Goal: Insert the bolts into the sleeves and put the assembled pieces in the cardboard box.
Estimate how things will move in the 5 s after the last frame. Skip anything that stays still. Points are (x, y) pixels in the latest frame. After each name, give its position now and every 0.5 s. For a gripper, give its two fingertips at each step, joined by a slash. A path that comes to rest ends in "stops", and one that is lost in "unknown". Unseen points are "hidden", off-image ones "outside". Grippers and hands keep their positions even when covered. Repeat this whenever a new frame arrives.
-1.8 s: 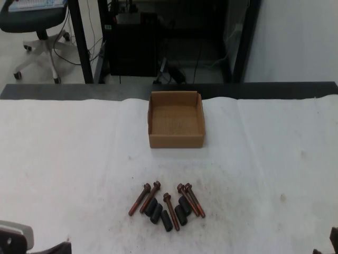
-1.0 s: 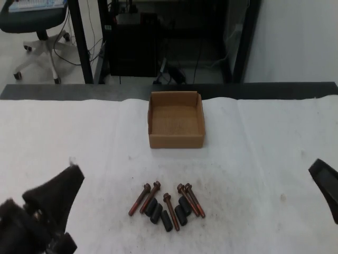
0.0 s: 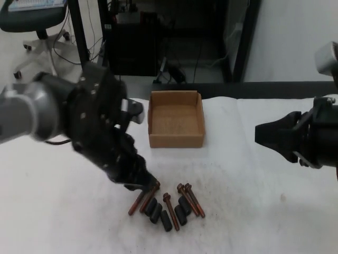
rusty bolt: (139, 199) (139, 199) (139, 199) (139, 199) (139, 199) (139, 199) (136, 168) (114, 143) (99, 156) (96, 183) (94, 210)
left gripper: (152, 185)/(145, 176) (147, 205)/(134, 197) (148, 207)/(135, 198) (149, 203)/(137, 196) (148, 202)/(137, 195) (145, 200)/(137, 195) (142, 168)/(136, 163) (121, 138)/(115, 131) (106, 148)/(102, 141) (105, 177)/(100, 169) (103, 205)/(99, 197)
right gripper: (255, 138)/(257, 128) (256, 141)/(257, 131) (257, 151)/(258, 141) (258, 157)/(260, 147) (259, 159)/(261, 149) (260, 161)/(261, 150) (259, 162)/(260, 152) (232, 185)/(232, 175) (207, 203)/(208, 194) (194, 208)/(199, 200) (180, 214)/(190, 207)

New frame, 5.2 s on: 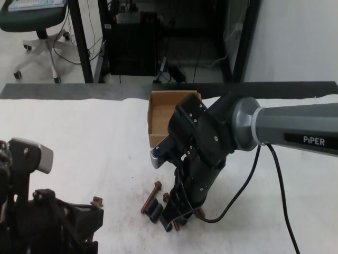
rusty bolt: (93, 221) (93, 221) (92, 225) (89, 231) stops
rusty bolt: (172, 212) (172, 212) (172, 212) (172, 212) (172, 212) (170, 213) (170, 213) (170, 213) (159, 219) (157, 222) (157, 225)
black sleeve: (181, 215) (181, 215) (181, 215) (181, 215) (181, 215) (179, 217) (178, 217) (178, 217) (177, 229) (178, 232) (181, 229)
black sleeve: (166, 221) (166, 221) (166, 221) (166, 221) (166, 221) (166, 222) (166, 222) (166, 222) (156, 226) (148, 235) (142, 242)
left gripper: (102, 216)/(99, 208) (102, 216)/(99, 208) (101, 220)/(97, 212) (99, 226)/(95, 217) stops
right gripper: (175, 216)/(187, 210) (175, 217)/(187, 211) (175, 217)/(187, 212) (175, 218)/(187, 212) (175, 218)/(187, 213) (173, 220)/(184, 215) (173, 221)/(185, 216) (173, 221)/(185, 216) (171, 235)/(184, 229) (172, 239)/(184, 232) (175, 234)/(187, 228)

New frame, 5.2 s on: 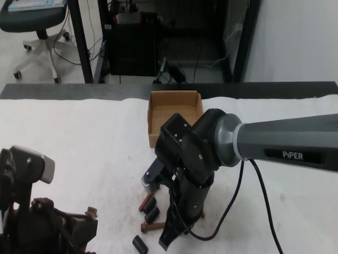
rusty bolt: (87, 232) (87, 232) (87, 232) (87, 232) (87, 232) (87, 232) (91, 220) (112, 161) (134, 103) (145, 91) (154, 91)
black sleeve: (182, 227) (196, 233) (196, 234) (196, 234) (196, 232) (195, 229) (193, 222) (187, 195) (182, 168) (178, 150) (173, 141)
left gripper: (97, 226)/(93, 217) (97, 226)/(93, 217) (97, 226)/(93, 217) (97, 226)/(93, 217) (97, 226)/(93, 217) (97, 226)/(93, 217) (101, 214)/(97, 205) (120, 153)/(115, 144) (140, 92)/(134, 83) (151, 80)/(145, 71) (159, 79)/(153, 70)
right gripper: (176, 232)/(189, 226) (191, 237)/(204, 232) (191, 241)/(202, 234) (193, 241)/(202, 235) (192, 237)/(201, 232) (191, 234)/(200, 230) (189, 226)/(198, 222) (182, 201)/(188, 193) (175, 176)/(178, 164) (170, 160)/(173, 145) (165, 152)/(169, 136)

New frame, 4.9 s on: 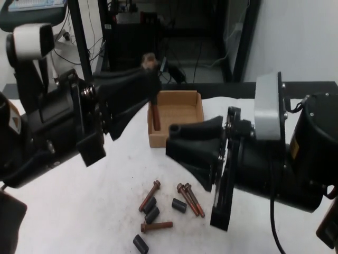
rusty bolt: (153, 92) (155, 88) (159, 103) (160, 109) (161, 114) (165, 134) (175, 145) (192, 130) (191, 100) (175, 112) (173, 121)
black sleeve: (175, 137) (164, 159) (164, 159) (164, 154) (165, 149) (166, 143) (175, 141) (191, 124) (189, 95) (174, 107) (172, 118)
left gripper: (158, 80)/(153, 71) (161, 77)/(154, 67) (165, 92)/(159, 82) (167, 100)/(160, 89) (169, 108)/(162, 97) (172, 121)/(162, 102) (162, 88)/(150, 73) (146, 91)/(136, 82) (136, 202)/(131, 195) (122, 241)/(116, 236) (121, 243)/(115, 239)
right gripper: (167, 148)/(171, 131) (156, 170)/(160, 153) (156, 170)/(160, 153) (156, 165)/(160, 149) (156, 160)/(161, 144) (158, 153)/(162, 136) (167, 149)/(171, 135) (185, 127)/(190, 119) (186, 96)/(193, 92) (170, 105)/(179, 103) (165, 105)/(177, 101)

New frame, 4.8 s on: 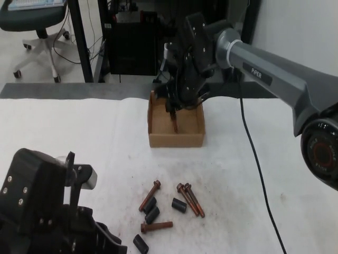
rusty bolt: (156, 226) (156, 226) (156, 226) (156, 226) (156, 226) (156, 226) (156, 226) (156, 226) (158, 226) (160, 226) (179, 228)
black sleeve: (152, 215) (152, 215) (152, 215) (152, 215) (152, 215) (152, 215) (152, 215) (152, 215) (153, 214) (154, 214) (159, 214)
left gripper: (121, 243)/(115, 238) (120, 244)/(115, 239) (106, 251)/(101, 246) (92, 247)/(87, 242) (83, 253)/(79, 249) stops
right gripper: (167, 110)/(179, 107) (161, 98)/(174, 93) (158, 195)/(164, 183) (151, 187)/(153, 170) (155, 175)/(158, 154) (149, 206)/(148, 185) (153, 230)/(150, 210) (158, 237)/(155, 220) (160, 233)/(158, 221) (162, 230)/(161, 222) (180, 231)/(179, 223)

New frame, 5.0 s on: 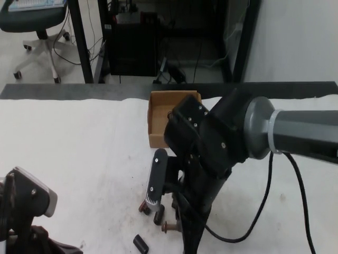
rusty bolt: (179, 228) (194, 253) (194, 253) (193, 253) (192, 253) (217, 186) (241, 119) (253, 113) (254, 121) stops
left gripper: (83, 253)/(79, 249) (83, 253)/(79, 249) (83, 253)/(79, 249) (83, 253)/(79, 249) (83, 253)/(79, 249) (110, 244)/(107, 237) (137, 234)/(135, 225) (163, 211)/(159, 202) (147, 242)/(129, 231) (144, 253)/(122, 251) outside
right gripper: (180, 231)/(179, 223) outside outside outside outside outside (236, 101)/(236, 92) (243, 109)/(244, 99) (245, 117)/(246, 106) stops

